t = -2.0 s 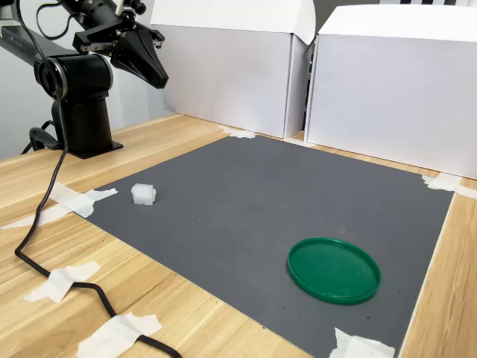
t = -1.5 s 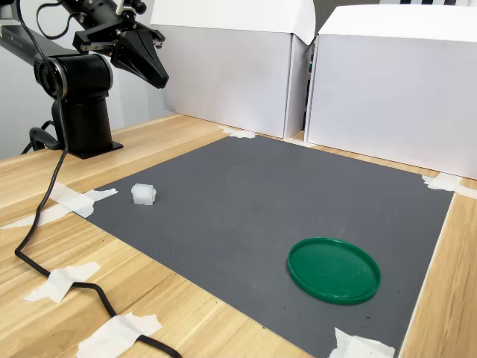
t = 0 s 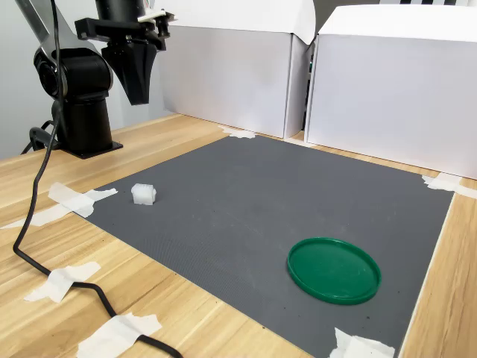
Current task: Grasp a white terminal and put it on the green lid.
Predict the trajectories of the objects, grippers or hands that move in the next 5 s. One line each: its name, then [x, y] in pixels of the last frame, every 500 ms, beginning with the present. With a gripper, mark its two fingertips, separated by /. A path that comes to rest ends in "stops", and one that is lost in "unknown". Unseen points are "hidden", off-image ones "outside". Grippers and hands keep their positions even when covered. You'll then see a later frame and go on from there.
gripper: [140, 105]/[140, 105] [126, 104]/[126, 104] [134, 106]/[127, 109] [126, 105]/[104, 116] [137, 127]/[112, 143] [140, 156]/[117, 179] [140, 176]/[125, 203] [140, 181]/[126, 207] [151, 179]/[139, 205] [143, 189]/[129, 213] [139, 198]/[137, 202]

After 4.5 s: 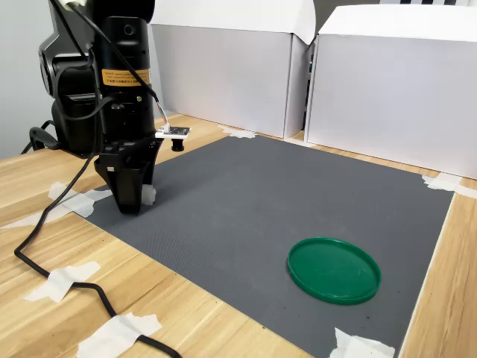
white plastic terminal: [144, 195] [145, 195] [171, 168] [237, 174] [314, 222] [323, 257] hidden [325, 260] stops
gripper: [143, 189]/[129, 213] [139, 198]/[137, 202] [166, 173]/[163, 177] [233, 183]/[231, 188] [302, 228]/[304, 234] [312, 260]/[314, 268] [312, 243]/[322, 279] [315, 151]/[318, 156] [247, 67]/[247, 67] [185, 99]/[185, 99] [157, 103]/[157, 103]

